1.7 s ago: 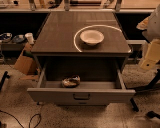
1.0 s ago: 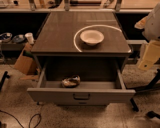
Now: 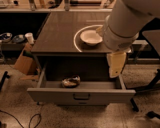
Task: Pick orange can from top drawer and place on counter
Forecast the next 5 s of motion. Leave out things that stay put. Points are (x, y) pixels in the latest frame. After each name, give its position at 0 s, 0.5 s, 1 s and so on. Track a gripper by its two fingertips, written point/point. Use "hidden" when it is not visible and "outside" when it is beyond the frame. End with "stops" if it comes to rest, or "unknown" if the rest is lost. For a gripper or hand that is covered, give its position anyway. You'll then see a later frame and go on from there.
robot gripper with yellow fingers: (96, 32)/(113, 77) (80, 44)/(108, 82) (68, 56)/(104, 86) (64, 58)/(100, 82) (58, 60)/(95, 78) (54, 61)/(91, 76) (55, 63)/(90, 77) (56, 64)/(89, 77) (56, 64)/(86, 77) (55, 64)/(82, 77) (52, 66)/(78, 81)

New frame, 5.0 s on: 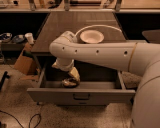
orange can: (71, 81) (71, 82) (71, 83) (71, 84) (69, 84) (66, 82) (67, 81) (71, 78) (74, 72) (70, 61) (66, 50)
robot gripper with yellow fingers: (52, 66)/(78, 81) (52, 72)/(77, 86) (52, 74)/(77, 88) (54, 74)/(78, 87) (56, 74)/(76, 86) (60, 76)/(73, 84) (64, 76)/(75, 83) (69, 73)/(79, 81) (72, 66)/(83, 75) (69, 55)/(80, 63) (66, 44)/(77, 52)

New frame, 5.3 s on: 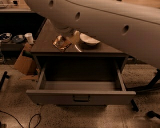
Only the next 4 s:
orange can: (64, 43) (59, 36) (55, 30) (58, 37) (62, 43) (63, 44) (62, 42) stops
robot gripper with yellow fingers: (64, 37)/(75, 44) (56, 30)/(69, 37) (48, 24)/(64, 31) (52, 32)/(66, 38) (56, 39)/(70, 45) (57, 41)/(70, 46) (56, 38)/(70, 45) (53, 34)/(75, 45) (49, 29)/(79, 45)

